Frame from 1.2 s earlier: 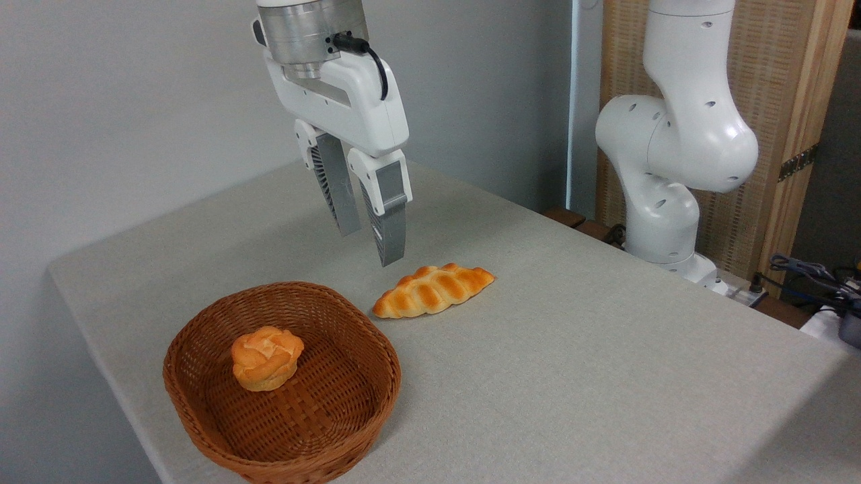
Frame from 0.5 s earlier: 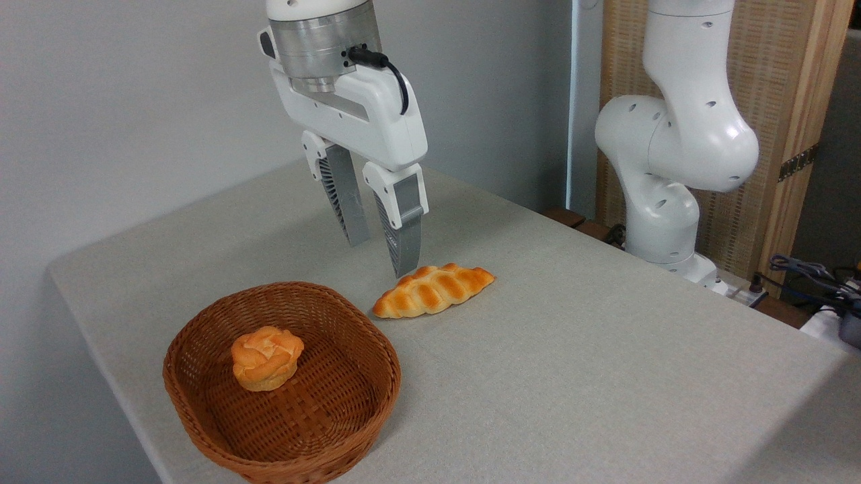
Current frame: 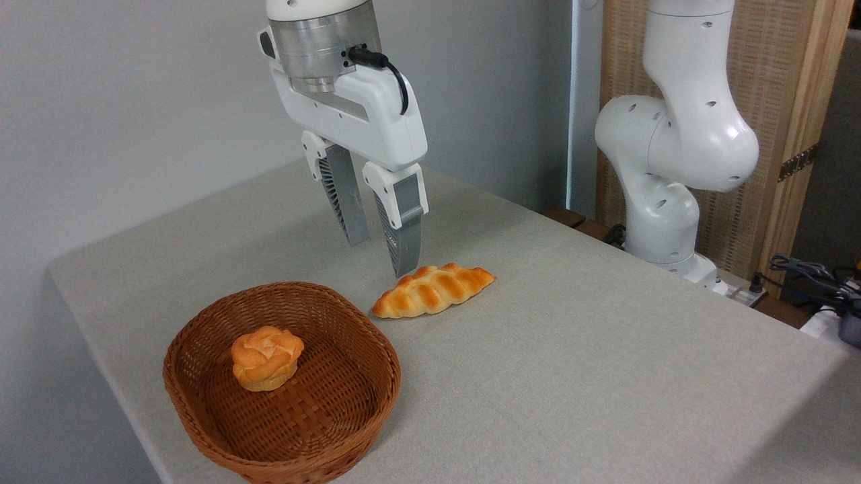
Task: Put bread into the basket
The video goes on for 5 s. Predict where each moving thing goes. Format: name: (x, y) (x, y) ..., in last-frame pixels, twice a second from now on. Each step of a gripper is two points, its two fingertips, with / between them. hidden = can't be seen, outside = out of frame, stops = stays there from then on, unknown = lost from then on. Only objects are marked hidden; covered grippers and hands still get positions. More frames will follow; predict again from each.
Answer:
long striped croissant bread: (433, 290) (433, 290) (433, 290) (433, 290) (433, 290) (433, 290) (432, 290) (432, 289) (431, 288) (408, 276) (370, 256)
robot gripper: (358, 243)/(406, 273) (358, 243)/(406, 273) (373, 236)/(415, 264) (388, 228)/(425, 256) (402, 227)/(434, 254) (415, 254)/(444, 281) (419, 273)/(446, 301) (419, 280)/(444, 308) (421, 284)/(439, 306) (399, 273)/(416, 292) (362, 250)/(380, 272)

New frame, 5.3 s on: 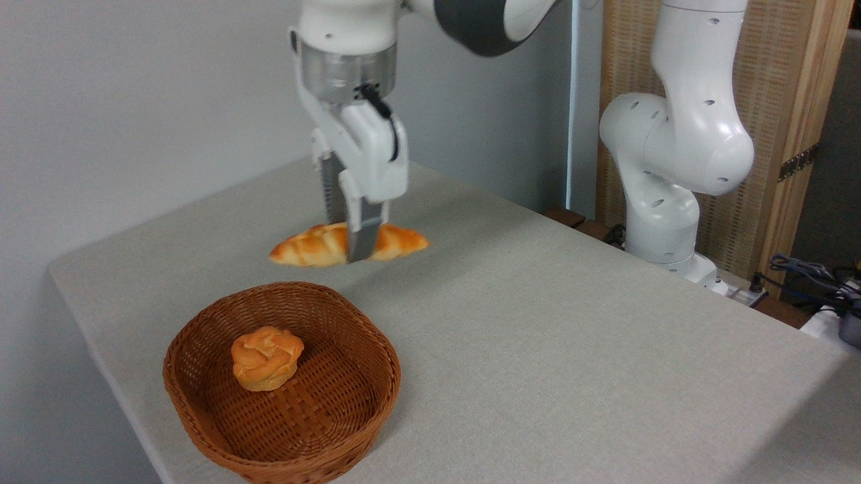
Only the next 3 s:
long striped croissant bread: (347, 245) (329, 318) (310, 390) (304, 419) stops
robot gripper: (340, 237)/(359, 259) (324, 280)/(336, 313) (308, 324)/(312, 367) (290, 318)/(309, 365) (321, 267)/(359, 303) (342, 236)/(385, 264) (333, 223)/(377, 250)

